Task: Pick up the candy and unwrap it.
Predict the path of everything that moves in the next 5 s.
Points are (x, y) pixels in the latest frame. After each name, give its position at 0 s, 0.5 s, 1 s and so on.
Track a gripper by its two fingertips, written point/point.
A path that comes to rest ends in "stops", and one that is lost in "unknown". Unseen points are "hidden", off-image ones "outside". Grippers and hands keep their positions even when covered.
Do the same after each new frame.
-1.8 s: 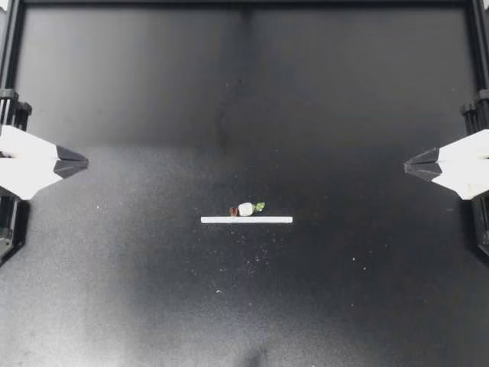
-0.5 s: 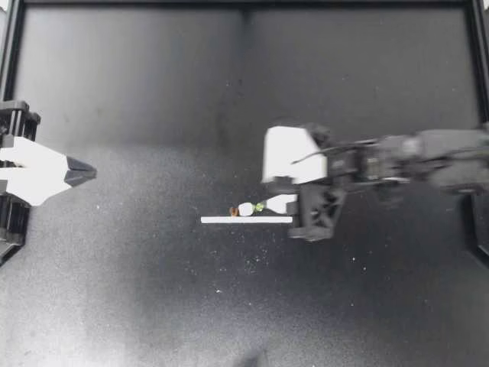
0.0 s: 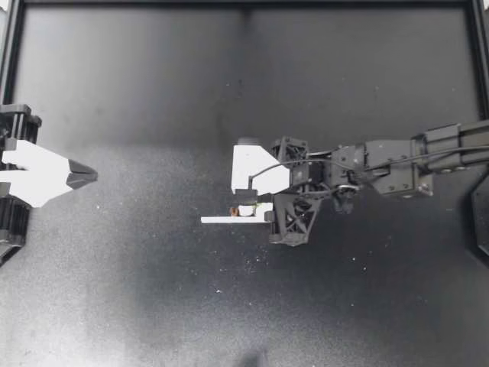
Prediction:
wrapped candy: (247, 209) (247, 209) (244, 201) (241, 193) (238, 194) (236, 196) (235, 196) (236, 196) (238, 196) (241, 196) (240, 193)
robot's left gripper: (83, 173)/(83, 175) (83, 173)/(83, 175) (84, 173)/(83, 175) (126, 180)/(125, 198) (185, 171)/(182, 215) (209, 171)/(207, 214) (213, 175)/(212, 210) (210, 193)/(210, 194) (206, 192)/(206, 192) (204, 191)/(204, 191) (201, 190)/(201, 190)
robot's right gripper: (257, 215)/(258, 184) (261, 219)/(263, 188) (263, 206)/(264, 203) (258, 192)/(258, 191) (261, 199)/(261, 198) (256, 197)/(256, 196) (253, 196)/(253, 195) (254, 197)/(254, 196) (267, 194)/(267, 193) (271, 194)/(271, 193) (274, 195)/(274, 194)

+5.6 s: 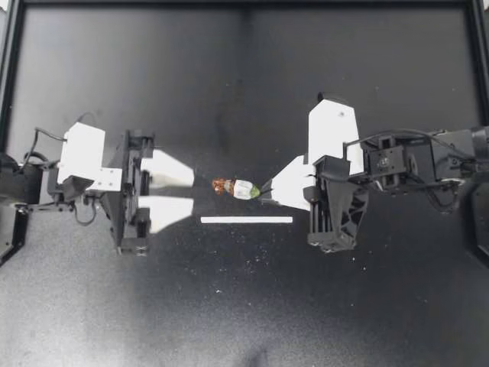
wrapped candy: (240, 189) (237, 193) (237, 194) (237, 195) (238, 198) (240, 199) (239, 199) (239, 200) (238, 200) (238, 201) (239, 209)
robot's left gripper: (202, 178)/(201, 204) (214, 179)/(213, 207) (213, 191)/(213, 192) (211, 192)/(211, 192) (212, 192)/(212, 193) (214, 194)/(214, 195) (214, 195)/(214, 195) (212, 202)/(212, 203) (213, 180)/(210, 227) (228, 175)/(229, 217) (227, 157)/(231, 187)
robot's right gripper: (265, 192)/(265, 192) (262, 196)/(262, 196) (262, 199)/(262, 198) (262, 217)/(262, 179) (253, 221)/(251, 169) (244, 214)/(244, 166) (245, 197)/(245, 185) (246, 189)/(246, 189) (245, 187)/(245, 187) (244, 187)/(244, 187) (247, 199)/(247, 199)

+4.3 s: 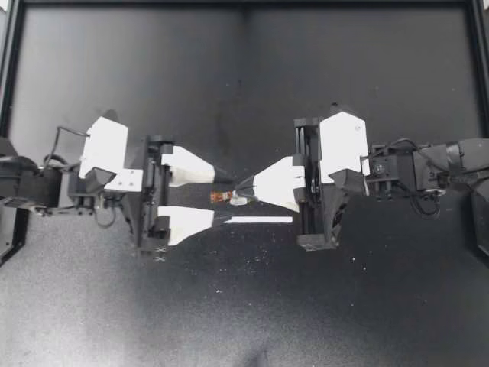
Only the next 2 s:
robot's left gripper: (221, 175)/(220, 217) (231, 166)/(233, 204) (228, 169)/(230, 199) (231, 170)/(231, 206) (234, 157)/(238, 190)

